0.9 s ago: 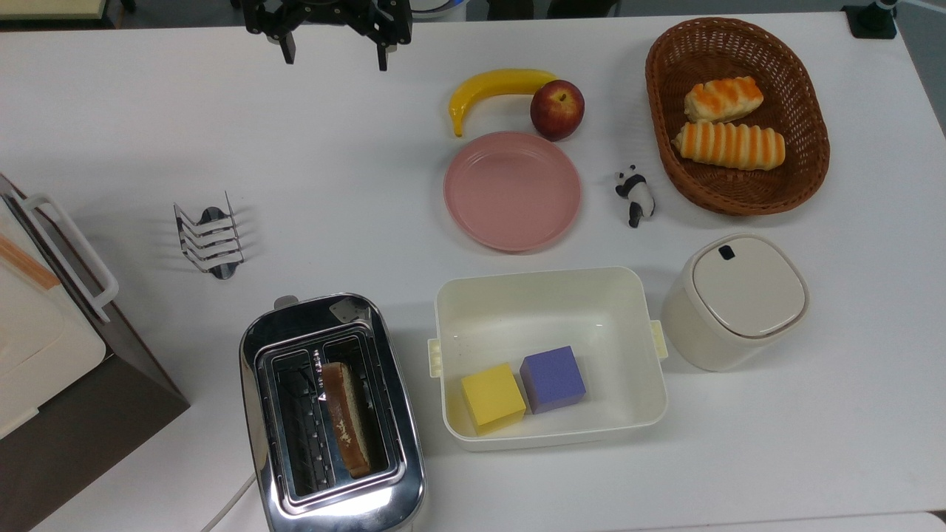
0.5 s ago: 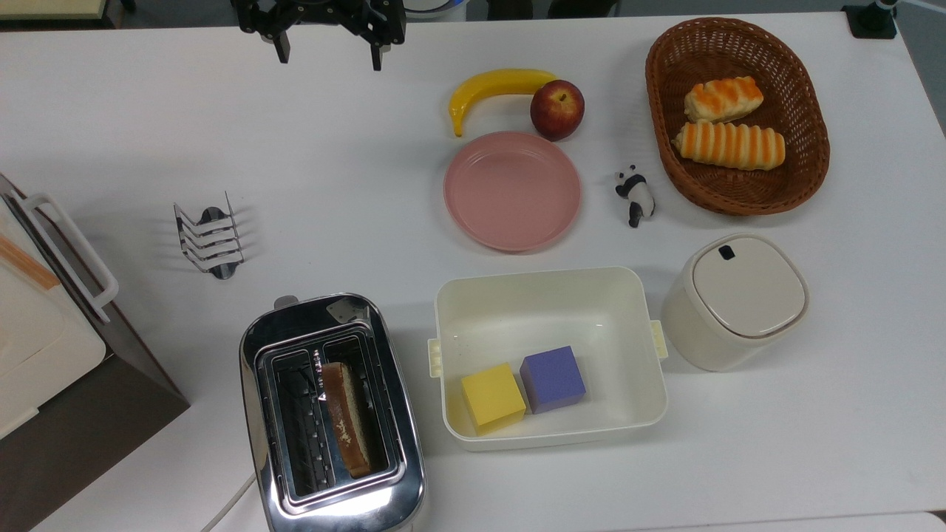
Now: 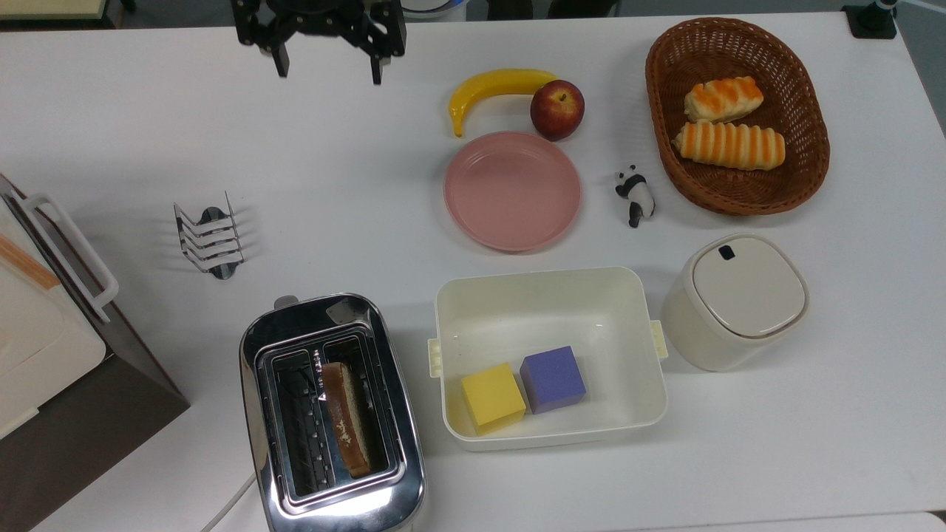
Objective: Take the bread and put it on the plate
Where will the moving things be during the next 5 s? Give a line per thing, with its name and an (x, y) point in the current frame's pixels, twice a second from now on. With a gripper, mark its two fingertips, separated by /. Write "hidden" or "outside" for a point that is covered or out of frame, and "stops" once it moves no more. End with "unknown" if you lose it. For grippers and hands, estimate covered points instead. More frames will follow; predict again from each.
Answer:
slice of bread: (349, 418) (349, 418) (349, 418) (349, 418) (350, 418) (359, 417) (338, 390) (332, 284) (374, 192) (441, 125) (516, 100)
gripper: (287, 74)/(373, 80) (274, 155)/(367, 161) (276, 269)/(371, 276) (306, 345)/(400, 348) (321, 383)/(402, 385) (351, 408)/(367, 408) (325, 379)/(342, 381) (314, 257)/(329, 258) (362, 175)/(374, 175) (431, 115)/(441, 113) (505, 93)/(513, 88)

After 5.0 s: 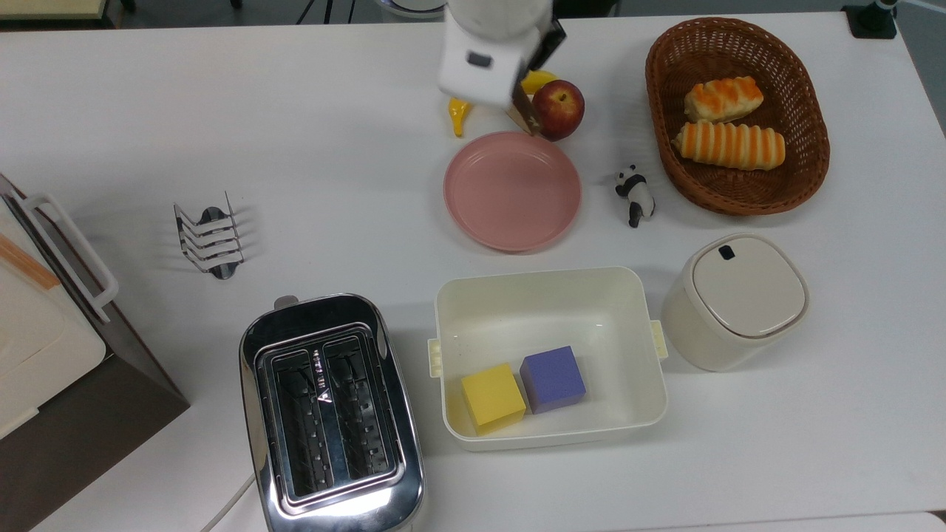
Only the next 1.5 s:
slice of bread: (516, 99) (524, 127) (553, 193) (554, 195)
gripper: (502, 92)/(511, 87) (539, 149)/(554, 140) (519, 176)/(577, 142) (468, 167)/(534, 137)

